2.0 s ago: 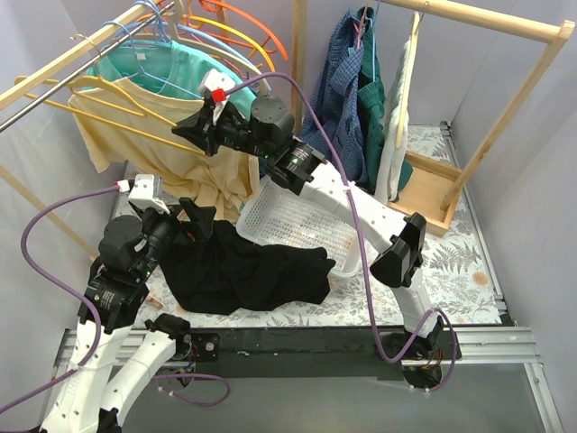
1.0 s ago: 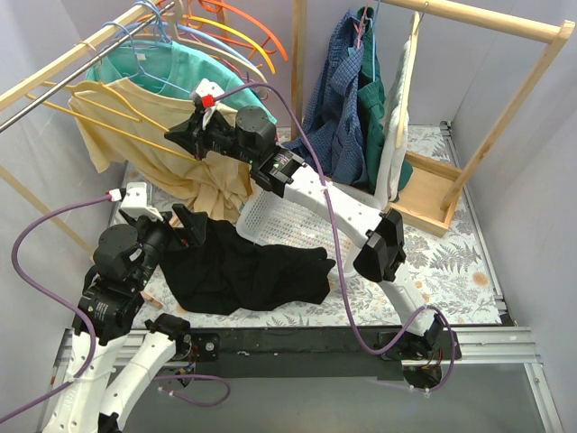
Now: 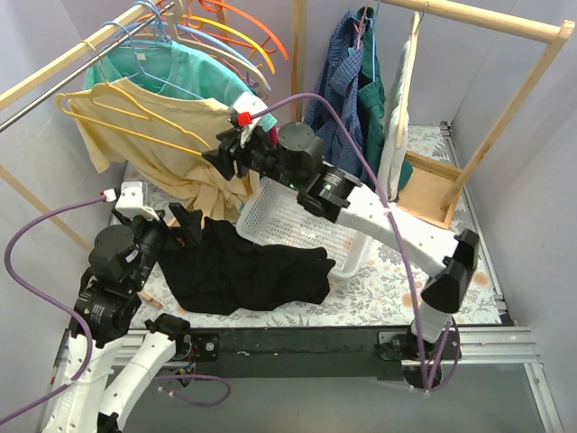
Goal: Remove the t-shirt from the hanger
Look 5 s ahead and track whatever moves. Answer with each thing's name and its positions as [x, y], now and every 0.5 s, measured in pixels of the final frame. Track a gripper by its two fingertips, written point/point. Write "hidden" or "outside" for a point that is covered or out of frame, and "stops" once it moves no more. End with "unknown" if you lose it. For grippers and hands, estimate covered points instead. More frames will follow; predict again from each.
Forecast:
black t-shirt: [239, 271] [237, 270] [232, 269] [226, 267] [243, 265] [263, 251] [294, 197] [317, 164] [313, 183] [310, 202] [307, 218]
white laundry basket: [305, 224] [305, 222] [307, 217] [309, 211] [309, 212] [309, 214] [307, 221] [306, 221] [305, 218] [304, 215] [303, 212]
robot's left gripper: [166, 211]/[200, 210] [168, 209]/[203, 204] [144, 204]/[179, 190] [155, 210]/[188, 200] [162, 211]/[194, 201] [162, 209]/[194, 199] [166, 210]/[198, 201] [168, 209]/[200, 200] [173, 210]/[204, 201] [182, 207]/[213, 200] [180, 202]/[211, 195]
robot's right gripper: [203, 153]/[218, 136] [245, 250]/[257, 234] [232, 301]/[249, 273] [221, 291]/[234, 272] [245, 284]/[246, 283] [271, 207]/[272, 207] [322, 120]/[323, 120] [334, 83]/[335, 82] [333, 188]/[334, 188] [345, 248]/[345, 248] [330, 228]/[331, 228]

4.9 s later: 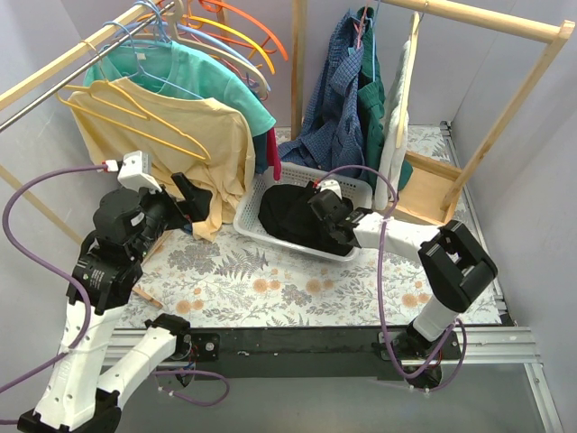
robot's left gripper: [178, 198]/[210, 191] [168, 177]/[203, 169] [164, 152]/[199, 144] [165, 191]/[198, 182] [158, 206]/[191, 196] [162, 207]/[195, 198] [162, 208]/[196, 199] [162, 210]/[195, 202] stops
robot's right gripper: [328, 231]/[334, 230] [318, 201]/[344, 197] [295, 177]/[315, 163] [244, 145]/[258, 128] [221, 123]/[233, 103] [209, 128]/[219, 107] [208, 129]/[215, 116] [210, 118]/[212, 115] [206, 120]/[207, 117] [204, 114]/[206, 112] [209, 104]/[211, 101]

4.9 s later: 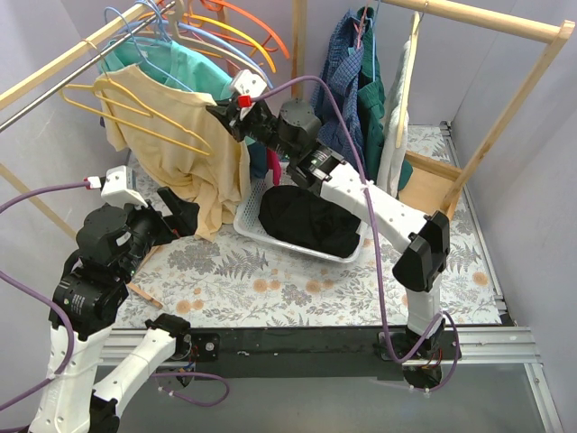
pale yellow t-shirt: [184, 147] [199, 151] [219, 159] [243, 169] [266, 179] [299, 219] [288, 255] [286, 260] [278, 266] [268, 271] [254, 276]
light blue wire hanger: [152, 78] [154, 78] [175, 83] [202, 91] [230, 99] [274, 154] [254, 218] [245, 230] [238, 242] [236, 247] [235, 254]
robot's left gripper: [163, 212]/[197, 204] [163, 213]/[196, 205] [162, 214]/[196, 206] [161, 214]/[194, 206] [160, 208]/[194, 204] [143, 204]/[176, 207] [208, 216]/[232, 232] [210, 217]/[231, 242] [221, 223]/[236, 241] [233, 245]/[233, 245] [233, 257]/[233, 257]
robot's right gripper: [208, 104]/[210, 102] [213, 96]/[214, 93] [216, 93]/[218, 91] [245, 121]/[247, 119] [312, 132]/[314, 129] [352, 185]/[353, 182] [318, 225]/[319, 222] [306, 232]/[307, 230] [304, 239]/[304, 237] [303, 236]/[303, 234] [313, 240]/[325, 218]

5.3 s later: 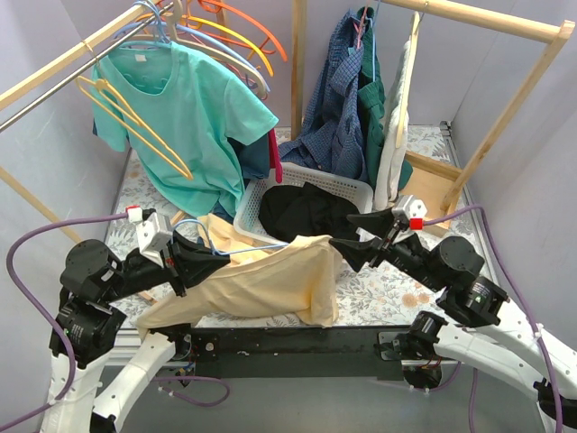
light blue wire hanger: [235, 256] [234, 253] [232, 249] [233, 249] [233, 250] [233, 247] [245, 241] [257, 237] [257, 242] [257, 244] [255, 247]
robot's left gripper: [230, 258]/[230, 258] [229, 253]/[229, 253] [229, 248]/[229, 248] [230, 249]/[230, 249] [229, 250]/[229, 250] [225, 246]/[225, 246] [237, 228]/[237, 228] [259, 228]/[259, 228] [257, 237]/[257, 237] [256, 240]/[256, 240] [244, 226]/[255, 250]
robot's right gripper: [329, 238]/[347, 216] [320, 254]/[333, 235] [325, 256]/[338, 230] [321, 240]/[321, 238] [351, 228]/[351, 227] [334, 245]/[334, 245] [315, 271]/[325, 249] [304, 241]/[312, 210] [301, 246]/[306, 219] [297, 245]/[298, 239] [304, 244]/[304, 244]

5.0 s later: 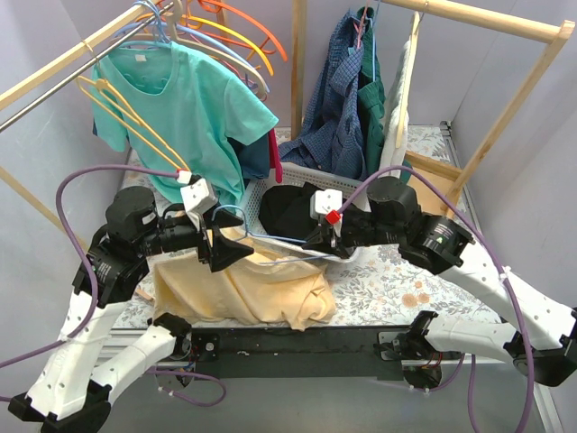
light blue wire hanger: [255, 247] [272, 226] [266, 195] [224, 149] [173, 109] [147, 87] [137, 71] [151, 96] [176, 129] [208, 159] [229, 184]
robot's left gripper: [245, 225]/[255, 249] [218, 222]/[242, 237] [184, 214]/[217, 216] [177, 223]/[209, 221] [174, 223]/[206, 222] [177, 224]/[208, 223] [176, 225]/[208, 224] [175, 226]/[207, 226] [161, 217]/[194, 216] [192, 205]/[215, 213] [224, 193]/[239, 197]
robot's right gripper: [302, 244]/[302, 244] [320, 236]/[320, 236] [326, 206]/[326, 206] [278, 168]/[278, 168] [217, 115]/[217, 115] [195, 107]/[195, 107] [186, 97]/[186, 97] [186, 108]/[186, 108] [225, 136]/[225, 136] [258, 170]/[258, 170] [274, 210]/[274, 210]

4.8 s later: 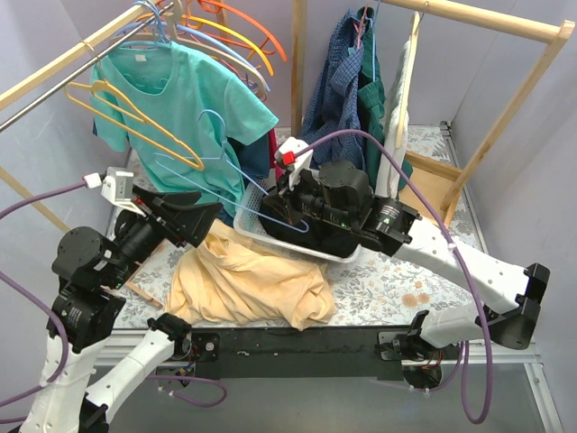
light blue wire hanger: [227, 178] [233, 195] [235, 206] [230, 208] [225, 207] [218, 200] [208, 196] [199, 202] [188, 212] [176, 231] [168, 219]
robot's left gripper: [203, 193]/[221, 201] [234, 196]/[248, 199] [240, 194]/[251, 196] [235, 193]/[244, 192] [237, 195]/[243, 194] [235, 191]/[238, 190] [235, 189]/[235, 189] [230, 193]/[231, 193] [213, 219]/[213, 219] [204, 239]/[204, 239] [191, 215]/[192, 215]
robot's right gripper: [266, 198]/[266, 198] [274, 221]/[274, 221] [269, 225]/[269, 225] [268, 225]/[268, 225] [259, 221]/[259, 221] [249, 217]/[249, 217] [234, 206]/[246, 194] [264, 196]/[279, 184] [287, 199]/[301, 189] stops

